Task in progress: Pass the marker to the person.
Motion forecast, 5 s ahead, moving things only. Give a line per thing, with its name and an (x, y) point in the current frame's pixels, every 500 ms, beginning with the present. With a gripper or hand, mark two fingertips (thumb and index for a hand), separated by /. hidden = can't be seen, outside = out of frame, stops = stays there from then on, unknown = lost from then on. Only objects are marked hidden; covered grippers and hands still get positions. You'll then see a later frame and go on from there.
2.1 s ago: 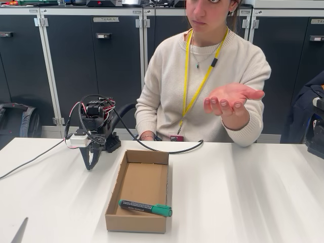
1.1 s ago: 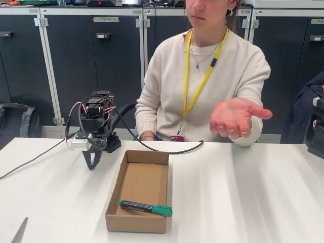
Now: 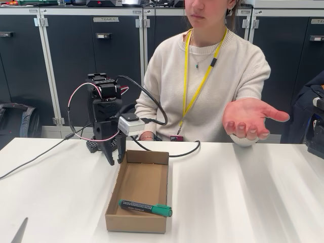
person's hand: (289, 117)/(265, 134) (288, 116)/(264, 131) (287, 114)/(262, 129) (289, 113)/(265, 126) (289, 111)/(264, 125) stops
gripper: (114, 167)/(119, 165) (98, 194)/(106, 192) (130, 180)/(138, 177) (100, 189)/(107, 189) (88, 191)/(82, 191) (67, 199)/(58, 205) (77, 188)/(73, 195) (108, 198)/(108, 205) (117, 197)/(118, 204) (117, 185)/(120, 189) (104, 202)/(101, 207)

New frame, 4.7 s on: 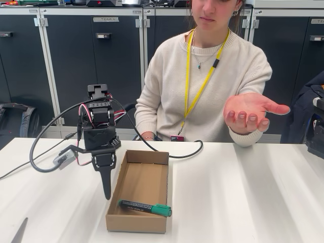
person's hand: (290, 109)/(266, 123) (289, 111)/(265, 124) (289, 112)/(264, 125) (290, 111)/(265, 123) (290, 109)/(265, 120) (290, 108)/(264, 119) (288, 108)/(263, 119) (288, 108)/(262, 119) (290, 107)/(265, 117) (290, 106)/(265, 115) (290, 105)/(264, 114)
gripper: (106, 195)/(107, 200) (93, 203)/(89, 206) (97, 199)/(102, 202) (46, 170)/(63, 171) (53, 187)/(69, 194) (107, 202)/(122, 202) (113, 202)/(124, 200) (120, 196)/(131, 192) (119, 200)/(130, 197) (119, 203)/(129, 198) (117, 208)/(129, 204)

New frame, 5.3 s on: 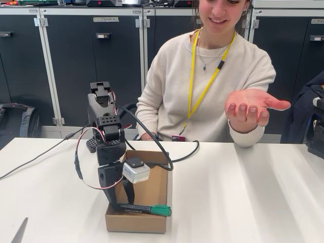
green-capped marker: (144, 209) (143, 211) (137, 210) (144, 199) (148, 168) (160, 129) (191, 100) (217, 76) (221, 83) (217, 111) (209, 115)
person's hand: (290, 105)/(265, 114) (291, 105)/(266, 114) (291, 105)/(266, 114) (291, 105)/(266, 113) (292, 105)/(267, 113) (291, 107)/(266, 116) (290, 113)/(263, 124) (276, 123)/(243, 134) (220, 147)/(168, 147) (201, 148)/(149, 143) (197, 150)/(143, 145)
gripper: (117, 214)/(129, 209) (117, 218)/(126, 215) (117, 218)/(122, 216) (128, 206)/(132, 204) (130, 185)/(134, 184) (157, 125)/(163, 124) (200, 114)/(204, 112) (222, 97)/(225, 94) (226, 109)/(229, 106) (217, 134)/(221, 131) (208, 136)/(212, 132)

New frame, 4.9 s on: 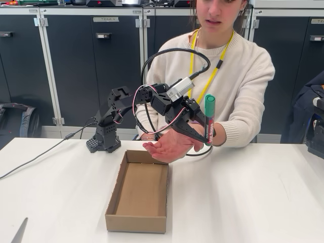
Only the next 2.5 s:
green-capped marker: (209, 120) (209, 96) (171, 112) (146, 130) (147, 145) (153, 150)
person's hand: (197, 150)/(144, 145) (195, 150)/(142, 145) (194, 150)/(140, 144) (191, 150)/(139, 145) (187, 151)/(136, 146) (185, 152)/(135, 145)
gripper: (209, 141)/(213, 137) (209, 107)/(212, 103) (180, 106)/(184, 103) (155, 132)/(158, 131) (164, 145)/(167, 144) (165, 148)/(176, 145)

